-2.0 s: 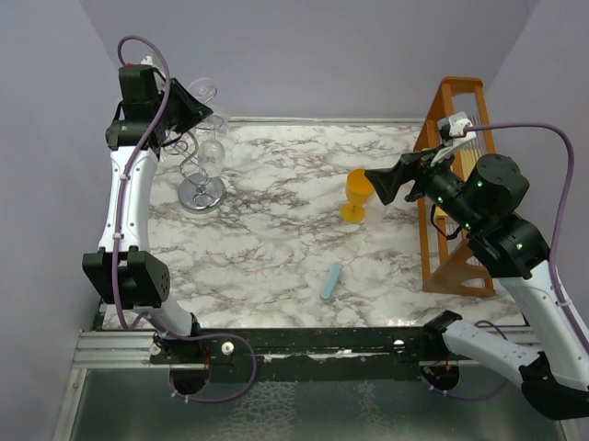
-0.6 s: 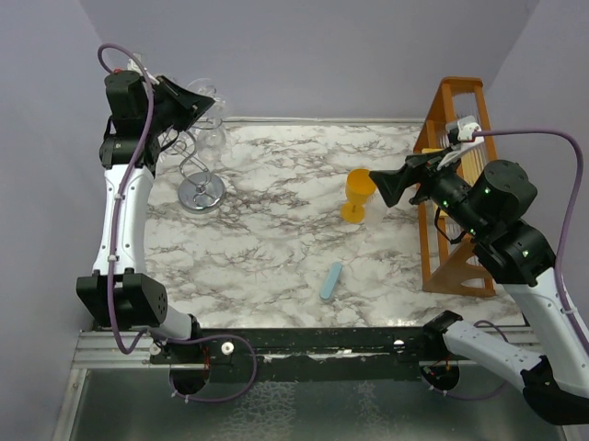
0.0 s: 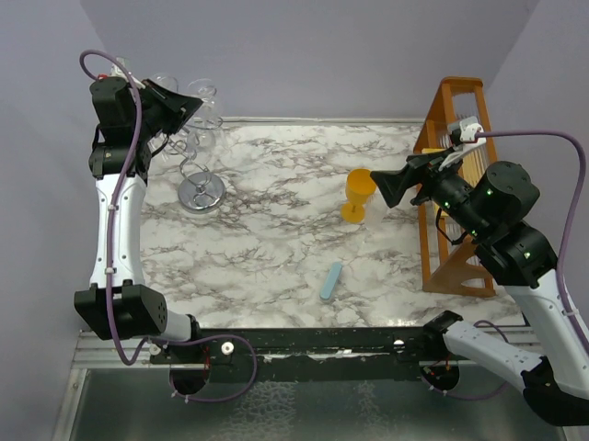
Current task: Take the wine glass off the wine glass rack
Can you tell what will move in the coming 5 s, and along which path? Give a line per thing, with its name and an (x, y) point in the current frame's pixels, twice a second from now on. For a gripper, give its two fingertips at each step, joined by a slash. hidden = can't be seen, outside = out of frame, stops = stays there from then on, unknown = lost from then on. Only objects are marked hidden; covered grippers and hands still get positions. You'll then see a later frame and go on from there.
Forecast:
clear round wine glass: (202, 133) (209, 136) (209, 136) (205, 140) (201, 142) (204, 141) (208, 139) (215, 137) (230, 139) (254, 140) (272, 143)
robot's left gripper: (200, 101)/(200, 100) (203, 101)/(204, 100) (201, 101)/(201, 100) (195, 101)/(196, 100) (194, 105)/(194, 103) (198, 103)/(199, 101) (197, 97)/(198, 96) (211, 96)/(212, 94) (225, 94)/(225, 92) (248, 103)/(248, 101) (244, 110)/(244, 110)
robot's right gripper: (373, 171)/(408, 156) (374, 171)/(408, 157) (374, 171)/(409, 157) (376, 171)/(410, 157) (376, 171)/(410, 157) (376, 172)/(411, 158) (376, 172)/(411, 158) (376, 173)/(411, 159) (376, 172)/(411, 159) (362, 178)/(392, 164) (331, 188)/(342, 176)

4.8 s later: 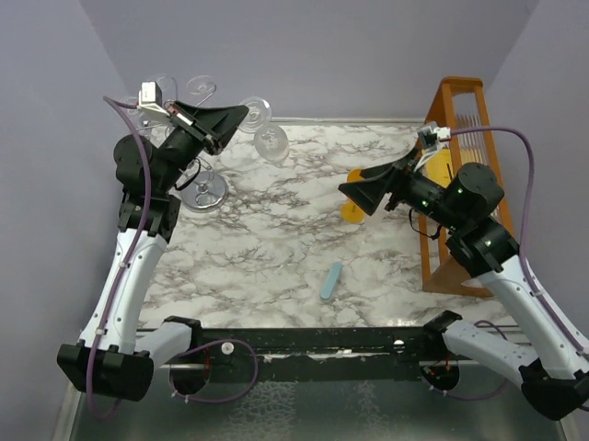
clear round wine glass: (268, 137) (278, 154) (281, 163) (281, 168) (286, 173) (299, 175) (324, 145) (326, 187) (339, 204) (340, 208) (340, 212)
robot's left gripper: (246, 107)/(246, 106) (236, 128)/(235, 128) (226, 149)/(225, 149) (227, 151)/(225, 151) (222, 153)/(221, 153) (233, 152)/(210, 153) (239, 155)/(218, 149) (212, 156)/(212, 140) (203, 168)/(210, 150) (195, 169)/(205, 151) (193, 171)/(203, 153)
robot's right gripper: (341, 185)/(360, 172) (330, 192)/(328, 178) (332, 188)/(321, 175) (322, 187)/(310, 177) (319, 186)/(316, 184) (330, 188)/(328, 186) (345, 159)/(345, 157) (327, 191)/(329, 190) (331, 213)/(333, 212) (333, 216)/(335, 215) (334, 218)/(336, 217)

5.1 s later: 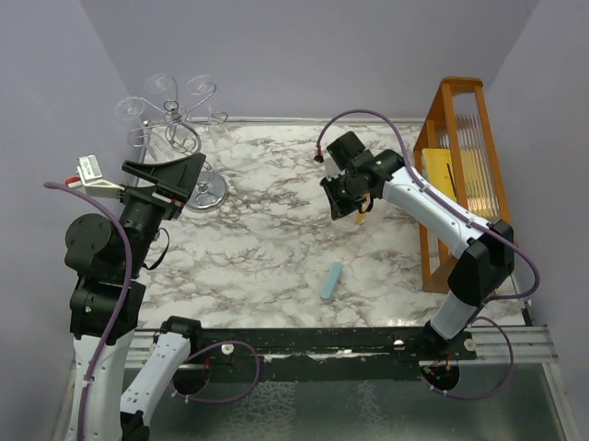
clear champagne flute: (151, 140) (151, 140) (151, 140) (151, 140) (151, 140) (151, 140) (151, 140) (151, 139) (150, 139) (150, 139) (139, 138)
robot's left gripper: (193, 171)/(203, 153) (188, 155)/(206, 137) (193, 141)/(220, 123) (164, 138)/(193, 112) (154, 102)/(184, 74) (139, 87)/(168, 59) (108, 116)/(123, 86) (115, 119)/(125, 98) (121, 119)/(128, 103) (122, 114)/(126, 106) (122, 108)/(123, 106)
robot's right gripper: (334, 218)/(336, 217) (328, 216)/(341, 209) (319, 189)/(346, 172) (330, 189)/(362, 174) (354, 197)/(385, 185) (367, 215)/(397, 199) (367, 221)/(397, 203) stops

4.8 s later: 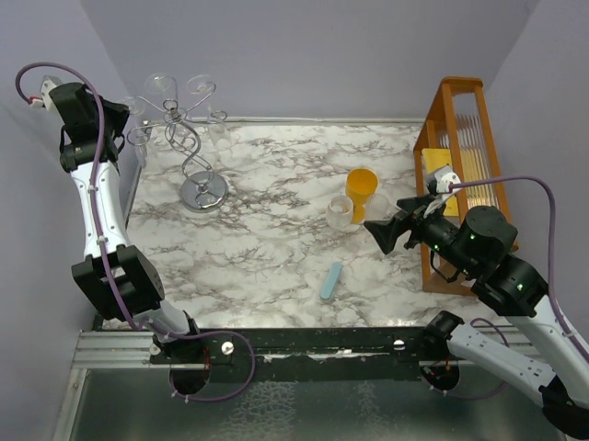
clear champagne flute: (141, 138) (136, 138) (133, 137) (134, 133) (139, 129) (143, 129) (141, 133) (115, 135) (96, 119) (148, 121) (237, 142)
robot's left gripper: (122, 111)/(124, 106) (121, 104)/(121, 103) (122, 101)/(123, 100) (119, 95)/(119, 93) (122, 84)/(122, 82) (129, 90)/(129, 88) (130, 94)/(131, 93) (102, 101)/(103, 99) (84, 82)/(85, 80) (151, 69)/(151, 68) (221, 115)/(220, 114)
robot's right gripper: (365, 220)/(396, 200) (366, 220)/(397, 200) (365, 219)/(396, 200) (365, 219)/(396, 200) (365, 218)/(396, 199) (364, 219)/(395, 200) (364, 219)/(395, 200) (368, 218)/(400, 198) (371, 219)/(401, 202) (366, 218)/(391, 202) (336, 213)/(355, 204)

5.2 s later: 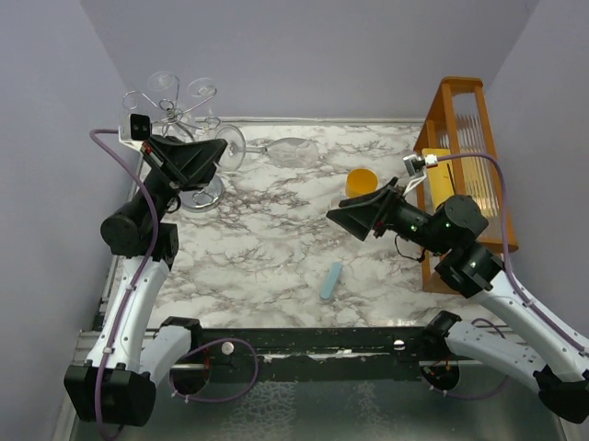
clear champagne flute: (279, 152) (282, 166) (287, 175) (295, 191) (312, 199) (341, 198) (371, 228) (373, 233) (376, 238) (374, 240) (370, 243)
robot's left gripper: (224, 138)/(222, 138) (221, 160)/(219, 160) (220, 166)/(218, 166) (215, 173)/(213, 174) (235, 171)/(210, 169) (243, 178)/(228, 167) (224, 169)/(226, 157) (202, 172)/(213, 161) (194, 175)/(208, 164) (191, 175)/(207, 164) (188, 177)/(204, 166)
robot's right gripper: (329, 211)/(340, 202) (323, 189)/(322, 178) (322, 195)/(315, 178) (328, 207)/(326, 204) (345, 217)/(344, 214) (367, 218)/(367, 215) (387, 238)/(389, 238) (390, 247)/(392, 247) (377, 245)/(380, 244) (372, 247)/(374, 247) (363, 245)/(375, 241)

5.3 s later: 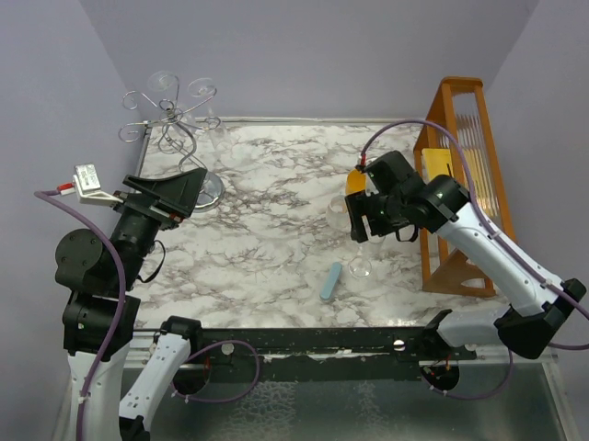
clear champagne flute: (214, 128) (214, 128) (214, 128) (214, 128) (214, 128) (214, 128) (214, 128) (214, 128) (208, 127) (202, 125) (202, 120)
robot's left gripper: (188, 178)/(204, 167) (190, 176)/(207, 164) (196, 155)/(220, 136) (194, 115)/(219, 91) (196, 93)/(209, 71) (190, 95)/(200, 73) (185, 96)/(194, 76) (190, 94)/(195, 82) (192, 86)/(193, 84) (192, 81)/(192, 79) (197, 78)/(198, 76)
robot's right gripper: (354, 236)/(379, 227) (356, 232)/(389, 221) (360, 240)/(385, 219) (362, 254)/(387, 233) (372, 246)/(399, 225) (383, 240)/(412, 220) (392, 238)/(422, 219) (396, 237)/(427, 218) stops

